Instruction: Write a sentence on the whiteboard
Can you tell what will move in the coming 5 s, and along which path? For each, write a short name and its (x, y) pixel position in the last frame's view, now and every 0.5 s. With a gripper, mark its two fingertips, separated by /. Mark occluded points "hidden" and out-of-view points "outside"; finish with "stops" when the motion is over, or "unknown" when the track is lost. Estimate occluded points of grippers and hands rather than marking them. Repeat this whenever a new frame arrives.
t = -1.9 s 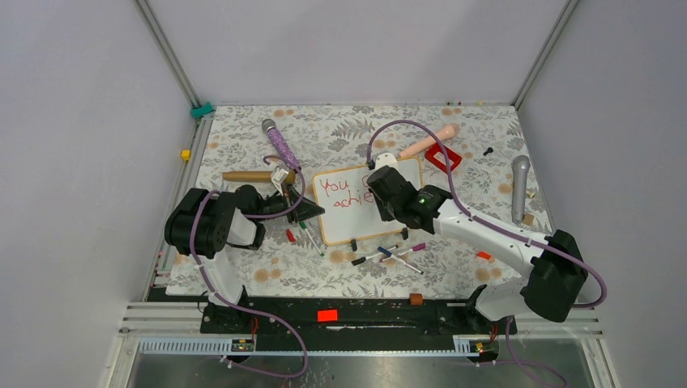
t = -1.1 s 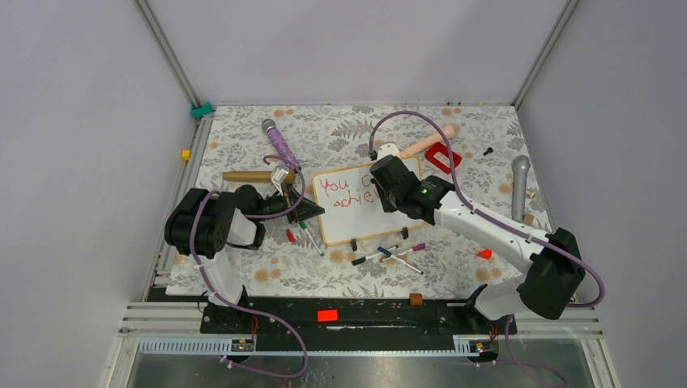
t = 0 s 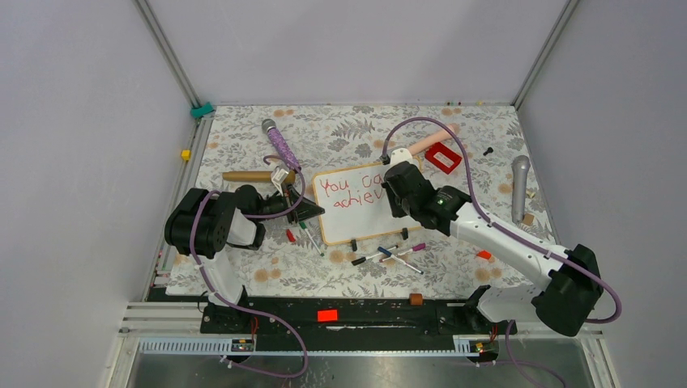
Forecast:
red marker: (389, 187) (387, 187) (385, 186) (384, 185) (386, 183) (388, 179) (387, 180) (387, 181) (389, 184) (393, 184) (379, 196)

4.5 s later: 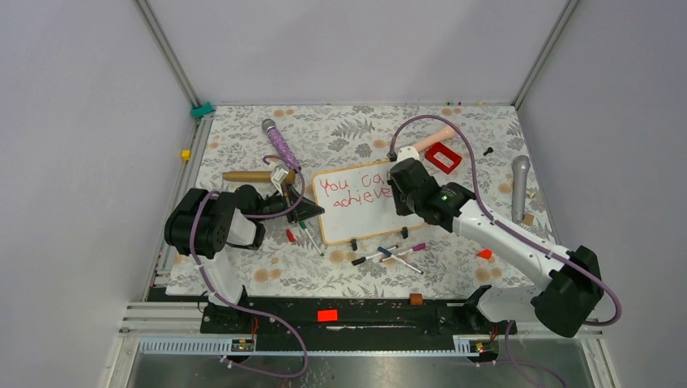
red marker: (394, 183) (378, 197) (361, 212) (349, 219) (344, 219) (342, 220) (342, 222) (342, 223) (342, 224) (341, 221) (343, 217)
robot's right gripper: (399, 201)/(401, 200) (384, 208)/(386, 207) (368, 225)/(370, 223) (357, 226)/(359, 224) (357, 223)/(359, 222) (358, 225)/(360, 223) (358, 227)/(360, 226) (358, 231)/(360, 229) (358, 231)/(360, 229) (358, 227)/(360, 225) (359, 225)/(361, 223)

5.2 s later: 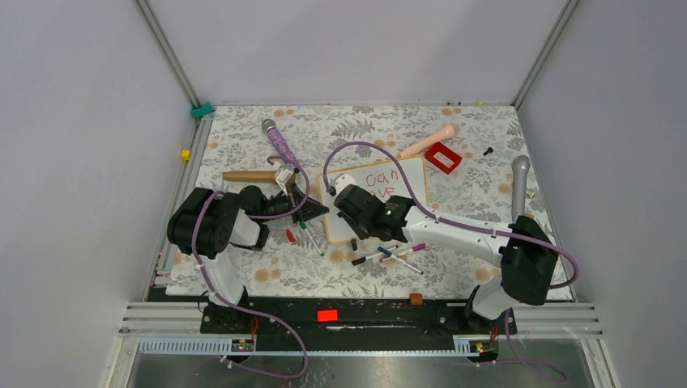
red marker: (345, 215) (346, 215) (348, 215) (349, 210) (355, 213) (358, 209) (362, 205) stops
robot's right gripper: (361, 224)/(362, 222) (363, 229)/(365, 227) (363, 227)/(365, 225) (364, 220)/(366, 218) (370, 225)/(372, 224) (371, 223)/(374, 221) (375, 216)/(378, 215) (377, 218)/(379, 216) (374, 220)/(376, 219) (380, 228)/(382, 227) (379, 218)/(382, 217)

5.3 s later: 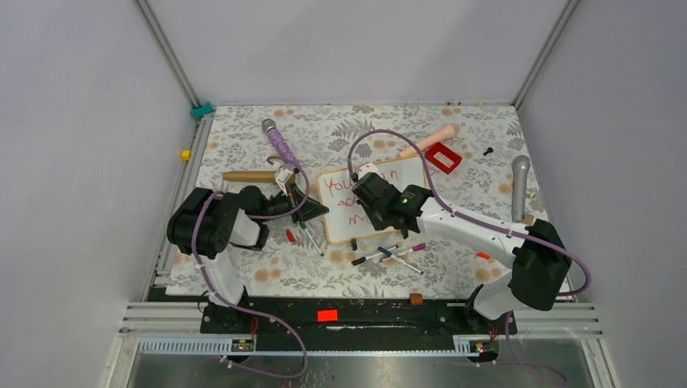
red marker: (364, 203) (366, 203) (371, 202) (375, 202) (377, 209) (377, 206) (379, 199) (384, 201) stops
robot's right gripper: (378, 218)/(380, 216) (376, 217)/(378, 216) (382, 213)/(384, 212) (385, 216)/(387, 215) (388, 224)/(390, 223) (388, 224)/(391, 223) (389, 214)/(391, 213) (398, 215)/(401, 214) (395, 219)/(397, 218) (394, 217)/(397, 216) (399, 215)/(402, 215)

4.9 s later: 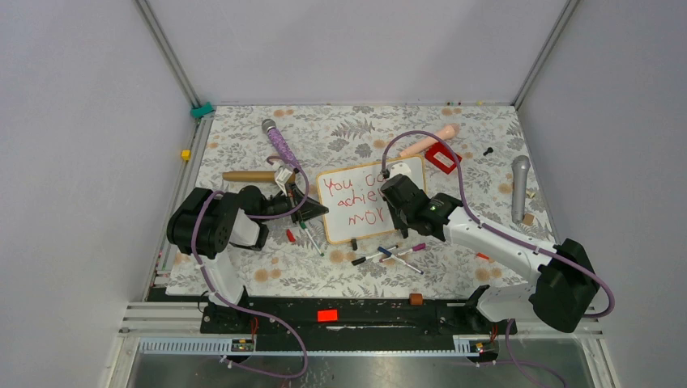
red marker: (389, 200) (388, 194) (388, 196) (389, 200) (395, 199) (402, 196) (405, 184) stops
robot's left gripper: (328, 207)/(328, 208) (328, 207)/(328, 208) (328, 207)/(328, 208) (328, 207)/(328, 208) (328, 207)/(328, 208) (324, 204)/(327, 211) (297, 190)/(304, 196) (275, 184)/(290, 184) (229, 228)/(257, 214) (255, 237)/(279, 219) (275, 242)/(295, 229)
robot's right gripper: (399, 216)/(401, 215) (397, 210)/(400, 209) (393, 213)/(395, 212) (397, 220)/(399, 219) (404, 218)/(407, 218) (405, 209)/(408, 208) (402, 190)/(405, 189) (397, 183)/(400, 182) stops

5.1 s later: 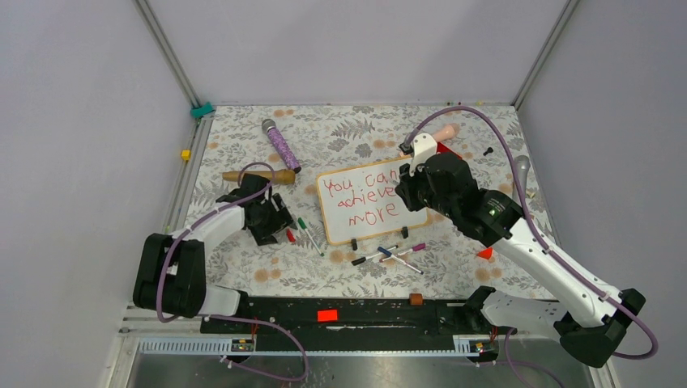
red marker cap: (290, 236) (288, 237) (297, 194) (311, 159) (321, 172) (326, 182) (323, 191) (323, 197) (325, 198) (328, 199) (331, 200)
red marker: (405, 179) (405, 186) (388, 177) (376, 165) (382, 165) (379, 169) (369, 172) (366, 173) (363, 176) (358, 180) (354, 185)
robot's left gripper: (277, 241)/(296, 229) (288, 238)/(289, 238) (289, 175)/(290, 174) (313, 160)/(314, 160) (321, 162)/(321, 163) (327, 179)/(327, 180) (324, 191)/(324, 192) (325, 197)/(325, 198) stops
robot's right gripper: (397, 188)/(400, 187) (400, 192)/(403, 191) (372, 189)/(375, 187) (356, 165)/(358, 164) (363, 183)/(365, 182) (362, 185)/(365, 184) (351, 190)/(353, 188) (349, 191)/(351, 190) (347, 195)/(349, 194) (344, 194)/(346, 193) (340, 194)/(342, 193)

